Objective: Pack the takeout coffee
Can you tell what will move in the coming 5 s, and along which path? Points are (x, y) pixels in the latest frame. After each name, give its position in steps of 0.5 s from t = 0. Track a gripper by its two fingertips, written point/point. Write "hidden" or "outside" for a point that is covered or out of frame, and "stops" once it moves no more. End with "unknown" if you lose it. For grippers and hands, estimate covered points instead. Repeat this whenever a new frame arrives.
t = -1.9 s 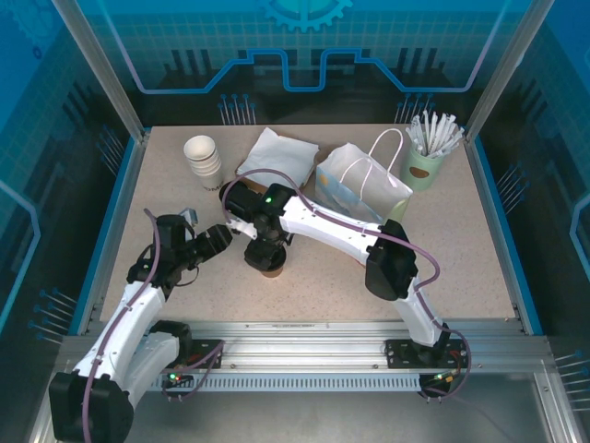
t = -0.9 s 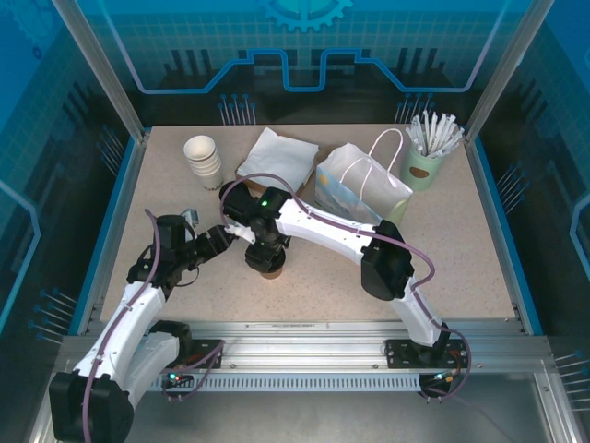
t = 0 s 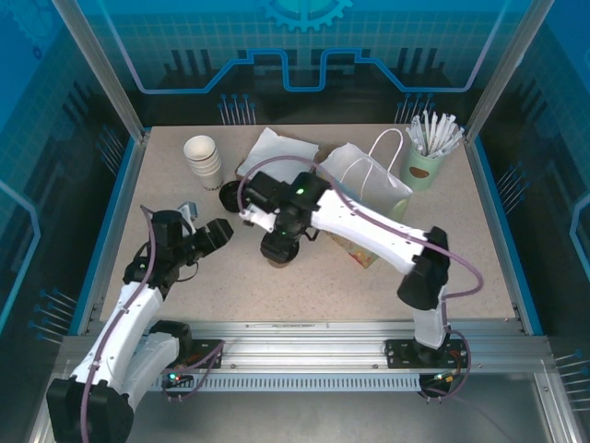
brown coffee cup with black lid: (280, 253) (313, 170) (360, 171) (387, 175) (380, 183) (377, 188) (377, 190) (376, 191) (375, 193) (373, 195) (372, 197)
robot's left gripper: (212, 237)/(229, 227) (241, 199)/(260, 194) (280, 177)/(300, 177) (295, 164)/(314, 166) (316, 160)/(330, 163) (326, 158)/(335, 160) (329, 157)/(336, 159) stops
robot's right gripper: (275, 253)/(286, 234) (321, 179)/(339, 159) (395, 153)/(422, 141) (387, 187)/(410, 176) (376, 188)/(397, 180) (372, 187)/(392, 179) (371, 188)/(390, 180) (368, 190)/(387, 182) (364, 195)/(383, 186) (362, 197)/(380, 188) (362, 201)/(380, 192)

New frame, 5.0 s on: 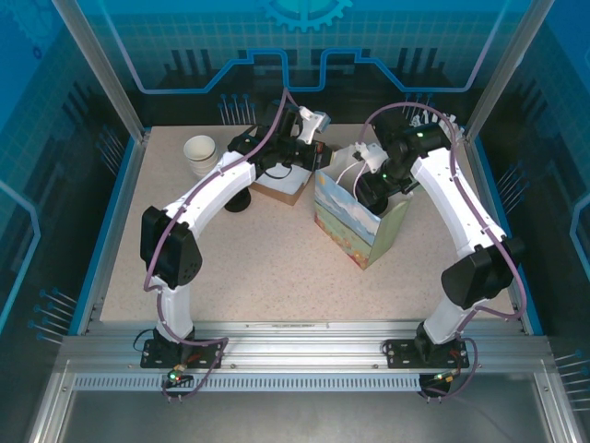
robot's left gripper: (332, 158)/(333, 158) (332, 158)/(333, 158) (318, 152)/(331, 159) (338, 164)/(347, 175) (355, 169)/(358, 173) (350, 177)/(351, 178) (347, 175)/(348, 175) (348, 173)/(348, 174) (347, 173)/(348, 174) (346, 172)/(347, 173) (343, 168)/(344, 170)
robot's right gripper: (362, 201)/(380, 192) (363, 200)/(381, 192) (363, 201)/(381, 193) (363, 200)/(381, 193) (363, 200)/(381, 193) (364, 202)/(382, 194) (368, 206)/(386, 198) (369, 211)/(386, 200) (368, 214)/(383, 202) (368, 218)/(382, 206) (363, 224)/(377, 212)

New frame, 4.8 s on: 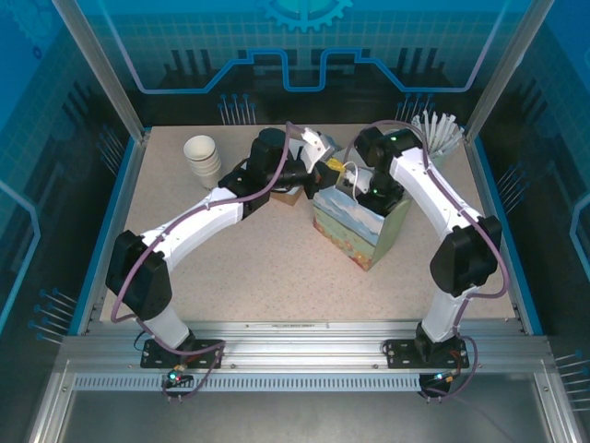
robot's left gripper: (343, 169)/(344, 170) (342, 168)/(344, 171) (337, 163)/(344, 174) (322, 156)/(335, 173) (308, 154)/(324, 170) (303, 155)/(320, 170) (293, 158)/(312, 172) (289, 157)/(308, 171) (289, 160)/(308, 173) (290, 164)/(308, 177) (290, 168)/(308, 180)
robot's right gripper: (365, 223)/(380, 211) (362, 227)/(376, 214) (362, 226)/(376, 213) (362, 225)/(376, 213) (362, 225)/(376, 212) (362, 224)/(376, 212) (362, 224)/(376, 212) (361, 229)/(374, 217) (360, 232)/(373, 220) stops

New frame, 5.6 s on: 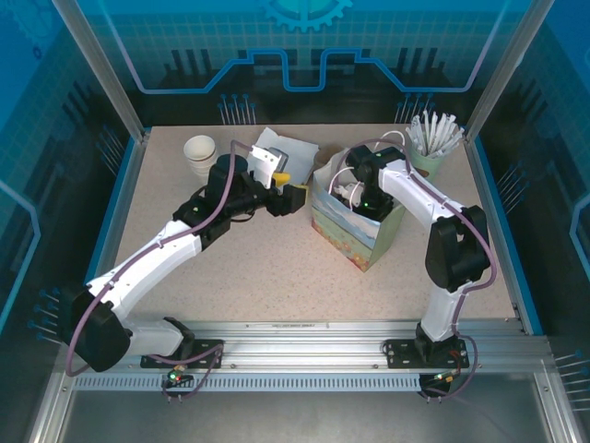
robot's left gripper: (290, 178)/(307, 189) (290, 178)/(307, 189) (289, 179)/(307, 190) (288, 178)/(305, 190) (286, 180)/(304, 191) (286, 181)/(303, 193) (279, 178)/(299, 187) (245, 177)/(265, 177) (258, 178)/(279, 179) stops
robot's right gripper: (359, 234)/(372, 222) (356, 232)/(374, 215) (352, 214)/(371, 197) (355, 187)/(377, 171) (363, 178)/(385, 157) (370, 179)/(388, 153) (386, 159)/(413, 135) (429, 129)/(468, 127) (434, 145)/(451, 149) (427, 151)/(443, 154) (431, 152)/(439, 153)

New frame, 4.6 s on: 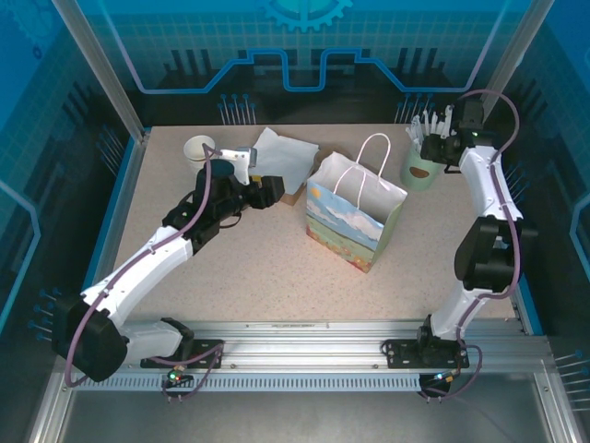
white wrapped straw: (437, 144) (435, 144) (437, 140) (419, 130) (385, 171) (349, 181) hidden hidden hidden hidden hidden
robot's left gripper: (262, 179)/(282, 180) (262, 179)/(282, 180) (262, 179)/(282, 181) (262, 181)/(282, 183) (261, 181)/(282, 183) (264, 183)/(285, 184) (272, 164)/(294, 165) (270, 166)/(292, 170) (273, 167)/(288, 171) (276, 168)/(285, 170) (277, 163)/(283, 165)
robot's right gripper: (428, 151)/(444, 154) (432, 152)/(437, 153) (442, 137)/(444, 138) (431, 133)/(434, 132) (397, 168)/(400, 167) (352, 178)/(363, 174) (379, 157)/(406, 148) (380, 163)/(409, 154) (377, 166)/(405, 156) (375, 168)/(403, 158) (373, 169)/(400, 159)

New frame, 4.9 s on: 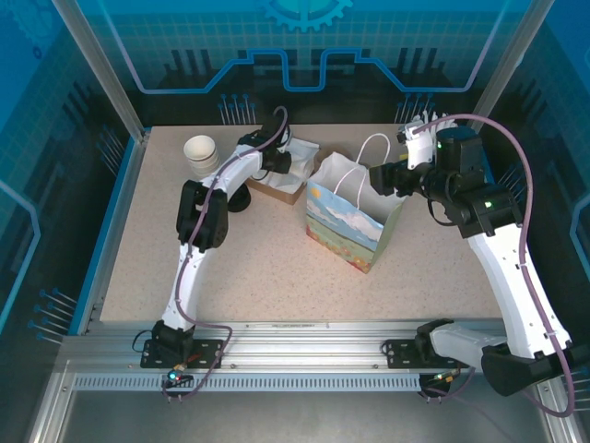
white paper napkin: (282, 161) (281, 160) (273, 135) (280, 131) (292, 143) (318, 137) (378, 125) (382, 137) (386, 132) (390, 136) (375, 162)
robot's left gripper: (277, 165)/(284, 166) (279, 163)/(281, 163) (272, 133)/(272, 133) (275, 134)/(275, 134) (291, 146)/(291, 147) (283, 154)/(295, 161) (280, 168)/(294, 176) stops
robot's right gripper: (374, 169)/(400, 159) (371, 171)/(398, 161) (371, 164)/(399, 152) (306, 167)/(330, 147) (299, 141)/(309, 135) (334, 124)/(334, 124) (403, 115)/(404, 115) (400, 126)/(400, 126) (410, 118)/(411, 118) (411, 121)/(411, 121) (391, 143)/(392, 143)

